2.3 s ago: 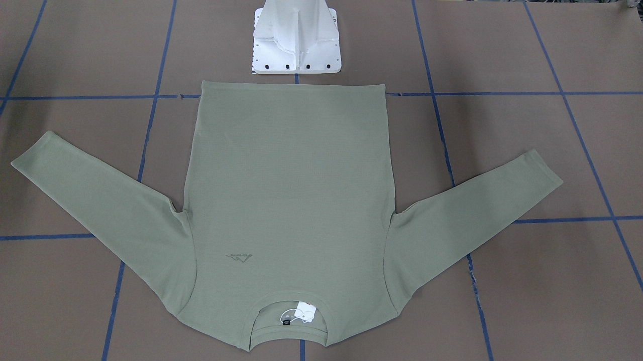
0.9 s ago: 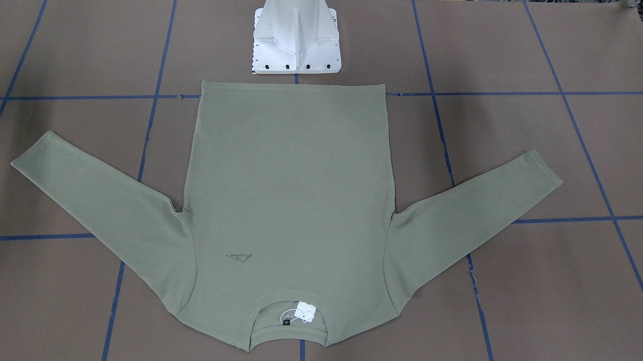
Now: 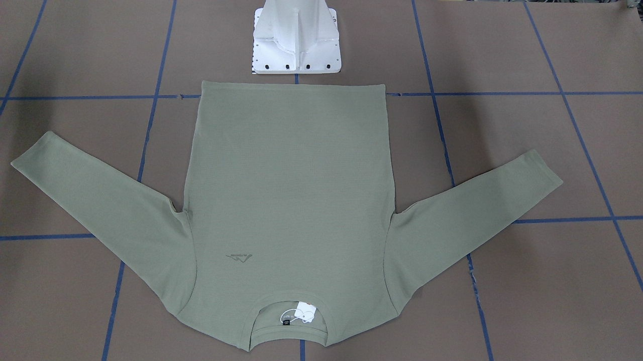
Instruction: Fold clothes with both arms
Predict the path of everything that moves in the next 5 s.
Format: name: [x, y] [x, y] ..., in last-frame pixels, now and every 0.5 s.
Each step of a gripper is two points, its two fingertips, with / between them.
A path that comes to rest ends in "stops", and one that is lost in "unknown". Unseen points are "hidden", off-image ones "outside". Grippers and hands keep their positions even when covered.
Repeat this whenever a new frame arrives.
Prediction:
robot's right gripper: outside outside [15, 156]/outside [25, 163]/[2, 163] [26, 170]/[4, 169] [28, 169]/[6, 168] [29, 167]/[9, 167] [29, 166]/[10, 166] [25, 167]/[18, 167] [29, 164]/[28, 164] [23, 154]/[22, 154]

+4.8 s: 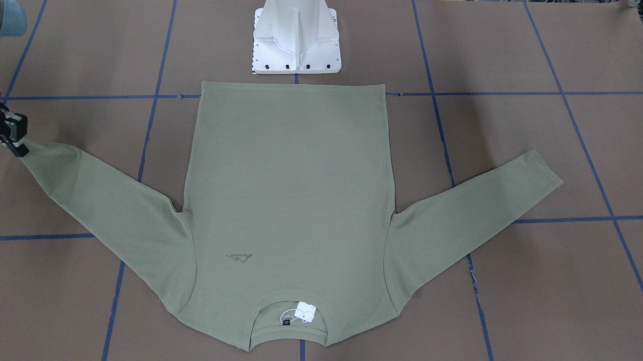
green long-sleeved shirt: [287, 212] [290, 213] [298, 214] [308, 214] [315, 213] stops
robot's left gripper: outside outside outside outside outside outside outside outside outside outside outside/[605, 157]
robot's right gripper: [25, 156]/[24, 156] [32, 170]/[31, 170] [110, 200]/[108, 200] [253, 236]/[252, 235] [339, 227]/[337, 227] [376, 208]/[374, 208] [376, 231]/[375, 230] [388, 237]/[377, 235] [417, 235]/[369, 225] [367, 239]/[316, 232] [170, 225]/[112, 231]

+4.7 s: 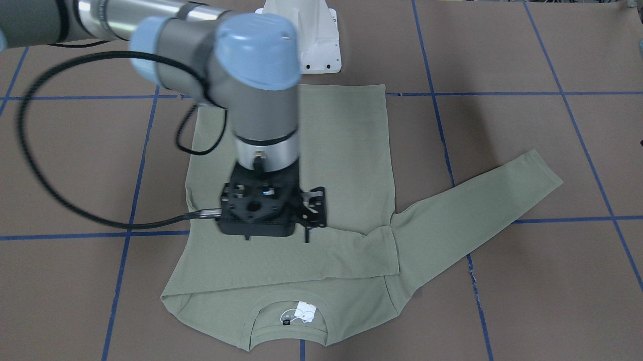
green long-sleeved shirt: [316, 213] [316, 213] [316, 213] [316, 213] [316, 213] [316, 213] [314, 213] [307, 214] [300, 214] [295, 214] [291, 214]
robot's left gripper: outside [619, 174]/[580, 159] [568, 167]/[534, 152] [554, 162]/[523, 148] [546, 161]/[521, 149] [535, 158]/[528, 155] [531, 164]/[530, 164] [525, 213]/[524, 212] [460, 246]/[458, 245] [337, 254]/[336, 254] [253, 216]/[252, 216]
robot's right gripper: [308, 239]/[254, 237] [84, 206]/[25, 215] outside outside stops

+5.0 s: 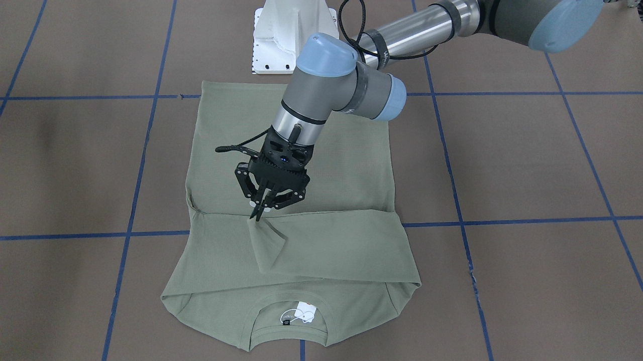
robot's left gripper: [255, 218]/[254, 217] [215, 189]/[214, 189] [220, 191]/[208, 183] [278, 207]/[241, 185] [383, 213]/[344, 190] [466, 210]/[424, 184] [484, 205]/[442, 181] stops
robot's right gripper: outside outside outside outside [102, 176]/[52, 194] [213, 206]/[167, 217] [262, 220]/[225, 227] [260, 223]/[238, 226] [253, 222]/[232, 225] [253, 220]/[234, 223] [248, 221]/[235, 223]

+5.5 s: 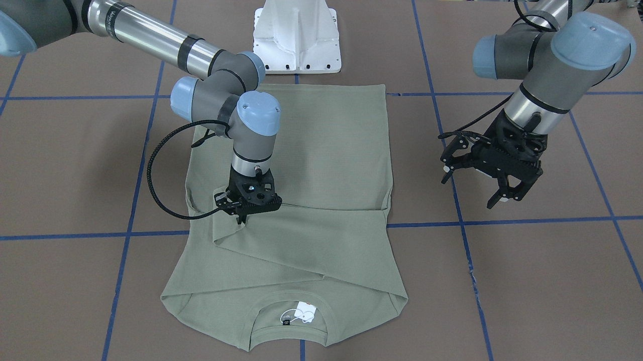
robot's left gripper: [486, 205]/[445, 182] [487, 205]/[447, 183] [488, 206]/[447, 183] [487, 206]/[447, 183] [486, 206]/[446, 184] [485, 208]/[444, 186] [485, 208]/[444, 186] [484, 207]/[444, 185] [482, 200]/[441, 179] [463, 152]/[427, 137] [422, 118]/[395, 112]
robot's right gripper: [242, 222]/[240, 222] [245, 221]/[239, 222] [246, 221]/[241, 222] [243, 222]/[243, 222] [227, 226]/[227, 226] [191, 225]/[190, 225] [185, 225]/[181, 226] [201, 218]/[170, 224] [206, 188]/[164, 195] [223, 142]/[184, 145] [222, 99]/[190, 100]

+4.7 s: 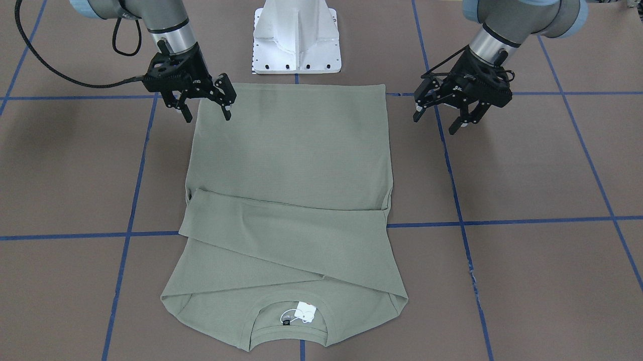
robot's left gripper: [450, 135]/[416, 122] [404, 109]/[384, 106] [392, 93]/[376, 92] [390, 89]/[374, 88] [388, 89]/[372, 88] [384, 89]/[369, 88] [384, 90]/[369, 89] [384, 90]/[370, 90] [376, 88]/[374, 88] [367, 78]/[366, 78] [363, 73]/[362, 73]
robot's right gripper: [228, 122]/[192, 124] [219, 89]/[191, 89] [217, 81]/[192, 81] [219, 80]/[192, 80] [219, 80]/[192, 80] [219, 80]/[192, 80] [219, 80]/[192, 80] [219, 81]/[192, 81] [219, 84]/[195, 83] [214, 83]/[196, 80] [213, 85]/[194, 81]

